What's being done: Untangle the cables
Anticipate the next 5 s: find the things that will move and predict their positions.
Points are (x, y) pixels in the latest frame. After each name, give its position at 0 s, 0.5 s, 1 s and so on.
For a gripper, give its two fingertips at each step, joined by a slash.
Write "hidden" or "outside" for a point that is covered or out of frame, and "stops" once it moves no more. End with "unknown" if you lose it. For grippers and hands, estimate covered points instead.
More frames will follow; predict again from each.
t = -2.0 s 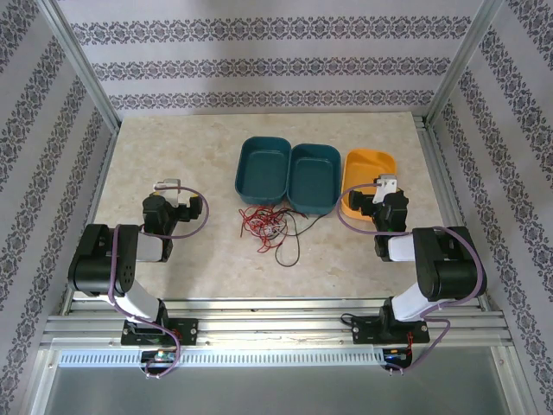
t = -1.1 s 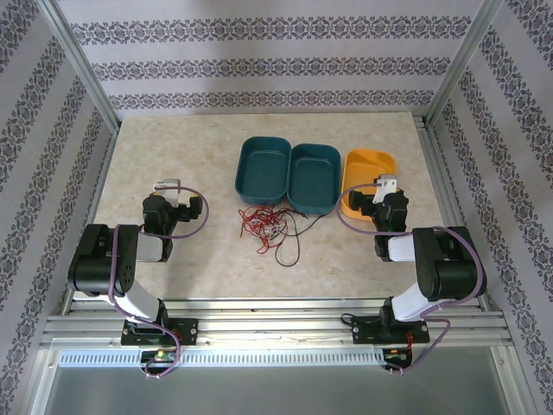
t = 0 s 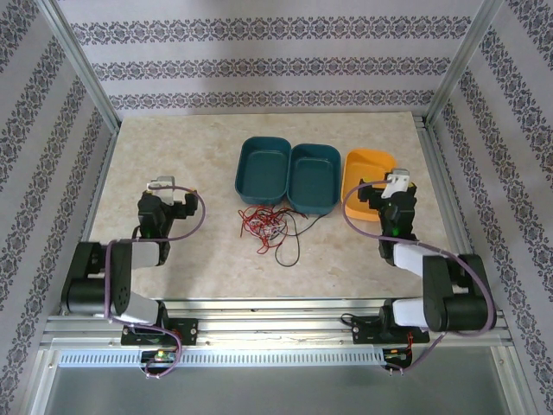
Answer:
red cable: (263, 227) (263, 227) (263, 227) (265, 229) (269, 236) (268, 238) (268, 237) stops
red cable: (269, 228) (269, 228) (269, 228) (270, 231) (275, 239) stops
white cable: (270, 229) (270, 229) (270, 229) (271, 232) (275, 239) stops
robot's left gripper: (160, 189)/(190, 190) (182, 186)/(211, 186) (228, 211)/(253, 216) (251, 225)/(251, 225) (253, 235)/(253, 235) (247, 232)/(254, 233) (249, 227)/(249, 227) (255, 215)/(255, 215) (260, 216)/(260, 217) (261, 220)/(262, 220) (250, 218)/(255, 224)
robot's right gripper: (368, 178)/(399, 181) (366, 185)/(399, 191) (333, 212)/(361, 213) (319, 213)/(343, 213) (298, 217)/(320, 215) (280, 218)/(295, 217) (264, 217)/(274, 216) (270, 213)/(279, 208) (276, 219)/(286, 210) (275, 216)/(278, 213) (281, 205)/(282, 205)

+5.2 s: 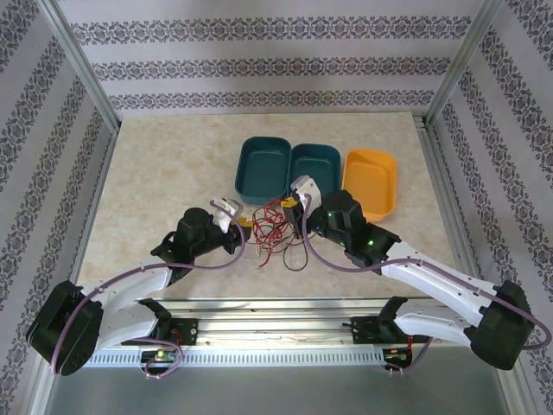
red cable: (271, 217) (303, 201) (335, 185) (367, 169) (363, 173) (359, 178) (355, 177) (354, 175) (354, 173) (358, 178) (363, 184)
red cable: (269, 233) (266, 234) (263, 236) (260, 238) stops
robot's left gripper: (246, 220)/(252, 225) (244, 216)/(252, 221) (242, 215)/(253, 222) (233, 209)/(257, 222) (227, 206)/(252, 218) (221, 205)/(248, 217) (221, 205)/(247, 217) (220, 205)/(247, 216) (220, 205)/(247, 216) (220, 208)/(247, 219) (217, 211)/(245, 220)
robot's right gripper: (282, 204)/(282, 204) (283, 182)/(283, 182) (307, 154)/(308, 154) (388, 158)/(388, 158) (391, 160)/(391, 161) (375, 167)/(375, 167) (361, 166)/(362, 166) (352, 165)/(352, 165) (346, 161)/(346, 161) (363, 169)/(363, 169) (366, 185)/(375, 187)

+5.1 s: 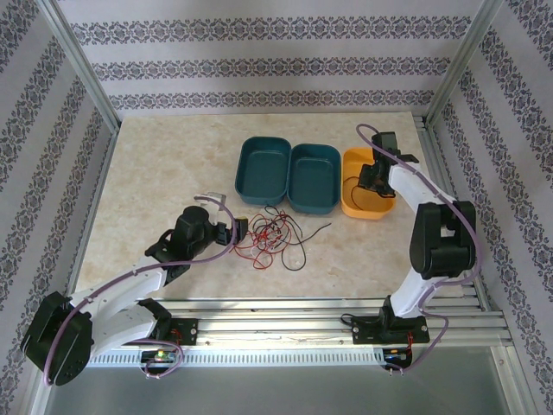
red cable: (258, 237) (258, 237) (258, 237) (258, 237) (258, 237) (257, 237) (256, 232) (254, 222) (252, 207) (248, 198) (250, 198)
red cable: (268, 242) (268, 242) (268, 242) (268, 242) (268, 242) (268, 243) (263, 241) (257, 237) (263, 228) (260, 224) (265, 226)
black cable: (288, 235) (288, 235) (288, 235) (288, 235) (288, 235) (288, 235) (283, 236) (277, 237) (273, 237) (257, 234) (257, 231)
white cable: (269, 242) (269, 242) (269, 242) (269, 242) (269, 242) (269, 242) (263, 242) (257, 239) (261, 228) (258, 227) (259, 232)
robot's left gripper: (215, 211)/(243, 219) (211, 218)/(240, 222) (203, 225)/(231, 221) (195, 231)/(222, 223) (195, 233)/(222, 225) (194, 233)/(221, 225) (194, 233)/(221, 225) (199, 230)/(225, 223) (206, 229)/(231, 222) (214, 218)/(238, 214) (225, 209)/(247, 213)
robot's right gripper: (366, 183)/(377, 186) (361, 178)/(375, 182) (286, 199)/(297, 196) (260, 208)/(268, 205) (257, 215)/(265, 211) (257, 219)/(261, 216) (254, 218)/(254, 218) (252, 197)/(252, 196) (256, 179)/(256, 178) (258, 168)/(258, 168) (259, 166)/(259, 166)

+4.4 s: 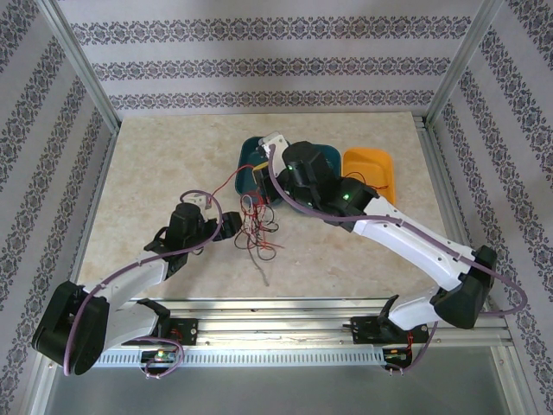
red cable: (247, 198) (250, 198) (251, 198) (251, 201) (255, 201) (258, 198) (260, 195) (263, 177) (282, 159) (325, 134) (372, 148)
red cable: (258, 224) (264, 225) (268, 227) (265, 233) (266, 236) (272, 237) (277, 236) (273, 236) (264, 235) (258, 236) (256, 237)
white cable: (257, 226) (259, 231) (260, 236) (256, 243) (257, 247) (262, 246) (265, 245) (261, 245) (258, 243) stops
robot's left gripper: (214, 221)/(238, 217) (218, 206)/(240, 207) (235, 218)/(255, 223) (239, 207)/(255, 216) (247, 211)/(252, 213) (241, 211)/(257, 220) (261, 202)/(281, 220) (270, 201)/(282, 211) (257, 221)/(267, 227) (252, 227)/(261, 232) (254, 232)/(256, 233)
robot's right gripper: (256, 171)/(256, 171) (260, 166)/(260, 166) (257, 169)/(257, 169) (252, 174)/(252, 173) (260, 169)/(260, 169) (273, 163)/(273, 163) (268, 166)/(268, 166) (275, 152)/(275, 152) (313, 130)/(314, 130) (362, 107)/(362, 107) (408, 99)/(408, 99)

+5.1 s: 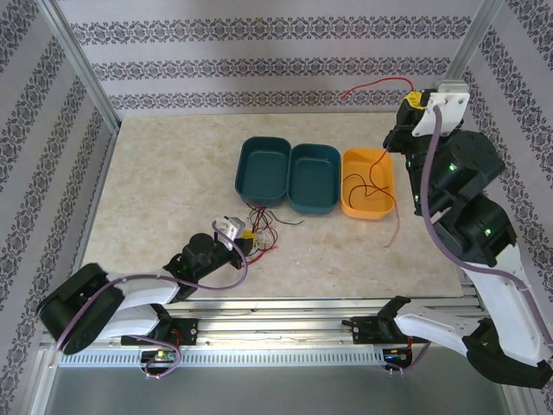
red cable: (382, 153) (378, 128) (380, 124) (376, 144) (372, 164) (368, 183) (365, 192) stops
red cable: (256, 237) (248, 238) (250, 243) (250, 244) (251, 246) (250, 247) (245, 246) stops
white cable: (258, 241) (250, 241) (251, 245) (250, 245) (248, 245) (247, 246) stops
robot's left gripper: (254, 234)/(254, 234) (245, 235)/(245, 235) (252, 243)/(252, 243) (252, 241)/(257, 248) (248, 234)/(260, 251) (244, 227)/(263, 251) (234, 212)/(258, 234) (223, 210)/(251, 228) (211, 201)/(243, 212) (197, 205)/(227, 203) (201, 223)/(228, 218)
robot's right gripper: (412, 96)/(412, 96) (415, 86)/(415, 86) (412, 74)/(413, 74) (412, 91)/(412, 91) (391, 125)/(391, 125) (395, 156)/(395, 156) (383, 179)/(383, 179) (376, 185)/(382, 187) (378, 170)/(395, 176) (303, 187)/(336, 181) (261, 231)/(282, 221)

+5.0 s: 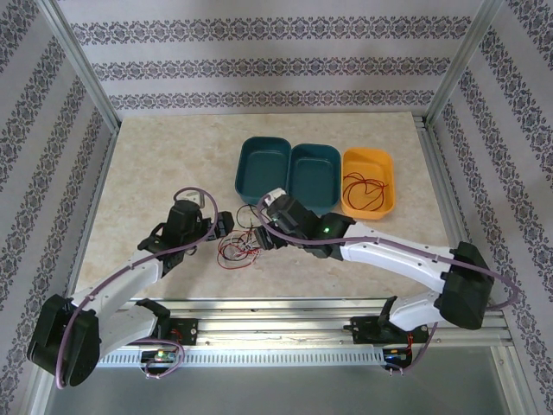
red cable: (245, 246) (245, 246) (244, 246) (243, 247) (244, 246) (249, 242) (250, 242) (250, 242) (250, 242) (252, 239) (267, 229)
black cable: (257, 233) (257, 233) (257, 233) (257, 233) (260, 234) (265, 235) (268, 234) (268, 234) (268, 234) (268, 233) (263, 232)
robot's left gripper: (201, 222)/(228, 217) (205, 225)/(231, 219) (207, 226)/(233, 221) (212, 231)/(236, 226) (218, 231)/(239, 228) (220, 231)/(238, 228) (217, 222)/(236, 220) (229, 207)/(240, 213) (241, 217)/(250, 224) (248, 221)/(249, 222) (231, 219)/(231, 219)
robot's right gripper: (261, 231)/(282, 221) (263, 238)/(277, 231) (266, 231)/(268, 230) (265, 212)/(265, 212) (258, 186)/(258, 186) (257, 166)/(258, 165) (258, 157)/(259, 157) (259, 157)/(259, 157) (264, 155)/(264, 155) (273, 149)/(274, 149) (327, 130)/(327, 130)

